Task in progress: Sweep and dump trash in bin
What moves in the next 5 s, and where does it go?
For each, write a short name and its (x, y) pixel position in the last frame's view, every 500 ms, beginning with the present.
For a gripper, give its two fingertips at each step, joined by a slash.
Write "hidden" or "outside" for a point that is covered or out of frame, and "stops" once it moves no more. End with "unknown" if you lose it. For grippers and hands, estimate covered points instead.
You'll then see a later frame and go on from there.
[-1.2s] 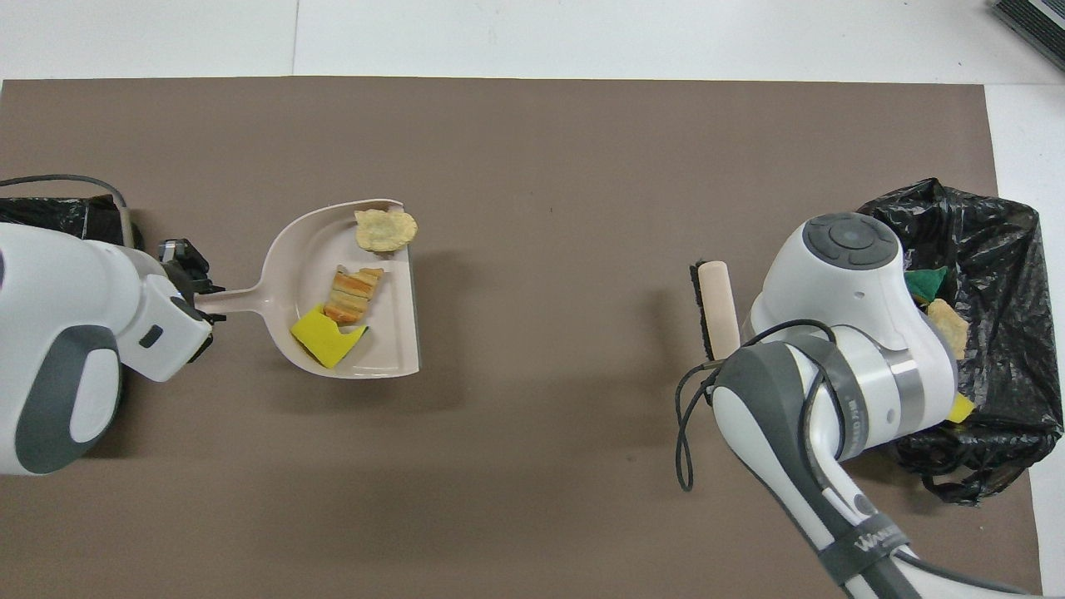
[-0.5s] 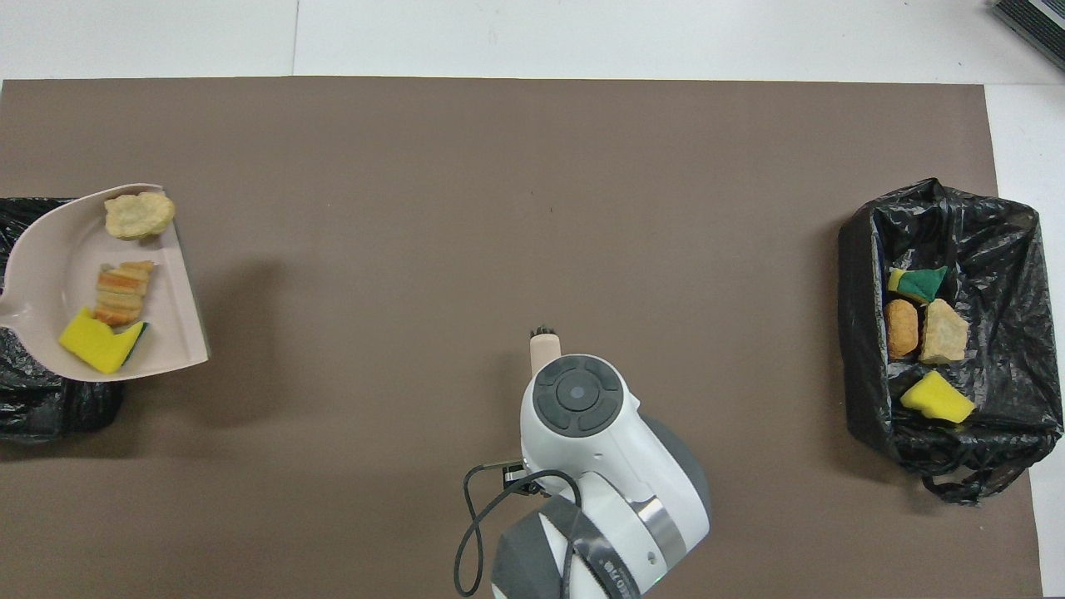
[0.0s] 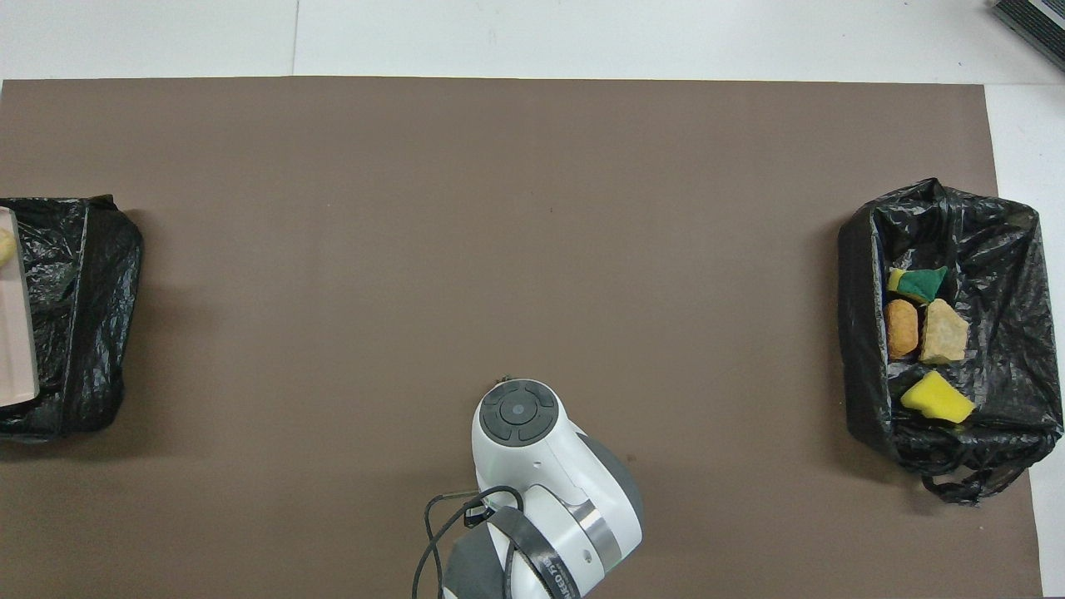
beige dustpan: (0, 310) hidden hidden hidden hidden hidden (294, 265) (455, 246) (506, 248) (531, 261) (533, 263)
pale lumpy food piece: (2, 246) hidden hidden (17, 339) (15, 339) hidden hidden (15, 339) stops
robot's left gripper: outside outside outside outside outside outside (192, 328)/(178, 307) (402, 340)/(382, 329) (496, 334)/(474, 330) (532, 350)/(511, 347) (520, 321)/(469, 316)
robot's right gripper: (528, 530)/(510, 531) (519, 555)/(500, 556) (534, 554)/(483, 558) (588, 477)/(521, 484) (678, 397)/(610, 410) (756, 352)/(684, 363) (868, 300)/(793, 312) (998, 270)/(914, 271) outside/(974, 281) stops

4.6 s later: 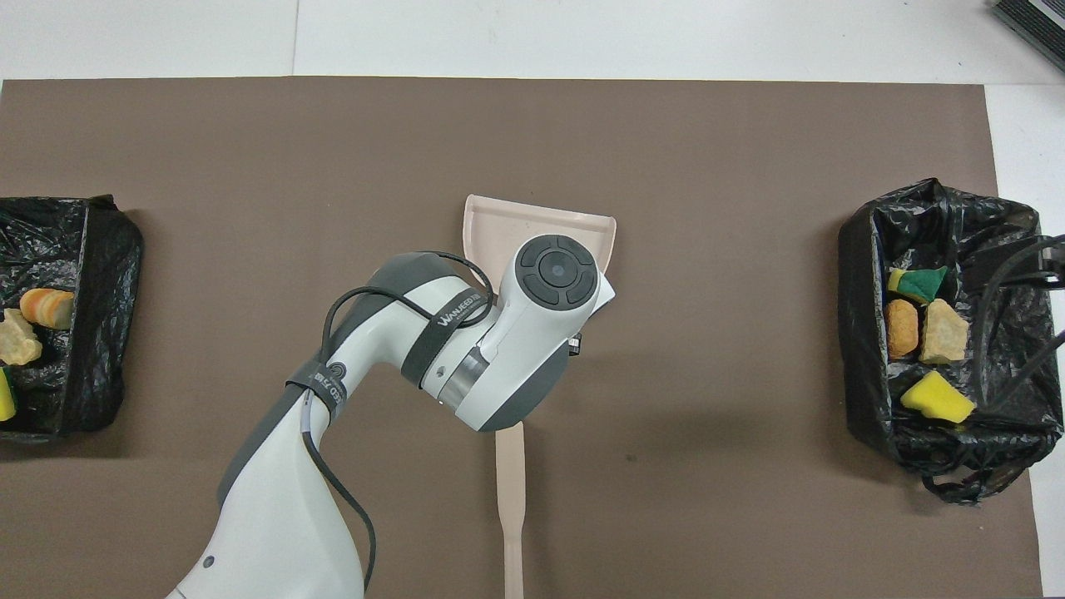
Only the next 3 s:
robot's left gripper: (531, 348)/(511, 345) (510, 312)/(453, 308) (376, 273)/(299, 274) (204, 320)/(113, 308) (113, 324)/(10, 308) (80, 319)/outside (76, 317)/outside

